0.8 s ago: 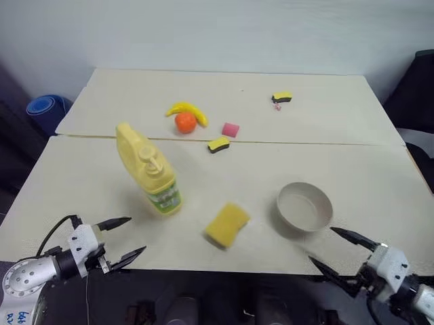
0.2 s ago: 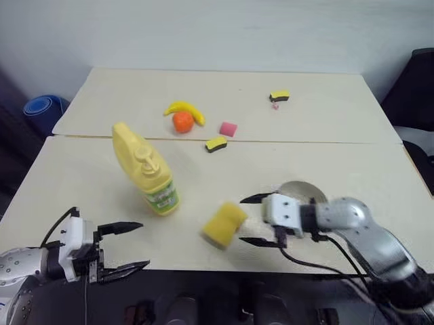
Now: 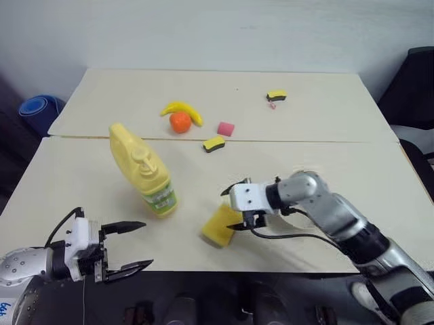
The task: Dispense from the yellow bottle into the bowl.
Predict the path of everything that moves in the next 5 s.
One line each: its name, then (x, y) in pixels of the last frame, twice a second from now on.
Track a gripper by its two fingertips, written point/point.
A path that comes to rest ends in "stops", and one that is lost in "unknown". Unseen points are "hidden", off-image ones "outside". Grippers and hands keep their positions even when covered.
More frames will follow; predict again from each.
large yellow sponge: (226, 224) (222, 231) (223, 224) (280, 206) (338, 188) (349, 185) (349, 185) (349, 185) (349, 185) hidden hidden
gray bowl: (302, 205) (302, 205) (302, 205) (302, 205) (302, 205) (302, 205) (302, 205) (295, 200) (265, 186) (224, 179) (182, 179)
left gripper: (146, 224)/(154, 260) (151, 221)/(159, 257) (152, 215)/(161, 249) (148, 214)/(160, 246) (144, 213)/(158, 243) (137, 214)/(149, 245) (141, 210)/(151, 242) (135, 201)/(149, 231) (109, 150)/(116, 163) (117, 125)/(119, 129) (155, 137)/(156, 140)
right gripper: (220, 195)/(226, 227) (218, 224)/(224, 242) (221, 214)/(222, 225) (294, 191)/(284, 207) (366, 169)/(346, 188) (318, 193)/(302, 218) (278, 208)/(264, 231) (278, 207)/(267, 218) (259, 203)/(254, 210) (226, 201)/(224, 210) (192, 202)/(192, 213)

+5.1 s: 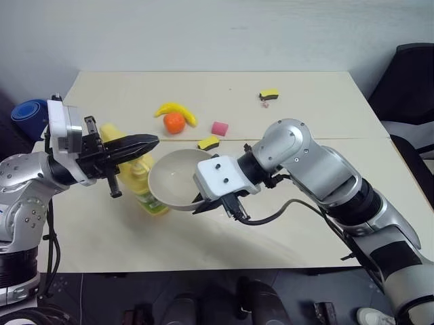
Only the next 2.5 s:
gray bowl: (182, 179) (180, 180) (177, 180) (185, 175) (227, 180) (270, 185)
left gripper: (158, 137)/(159, 140) (160, 138)/(161, 142) (160, 140)/(161, 144) (156, 137)/(157, 140) (134, 173)/(142, 184) (112, 210)/(127, 228)
right gripper: (192, 202)/(192, 213) (189, 202)/(189, 213) (186, 202)/(186, 213) (193, 196)/(193, 208) (236, 194)/(233, 216) (279, 191)/(273, 223)

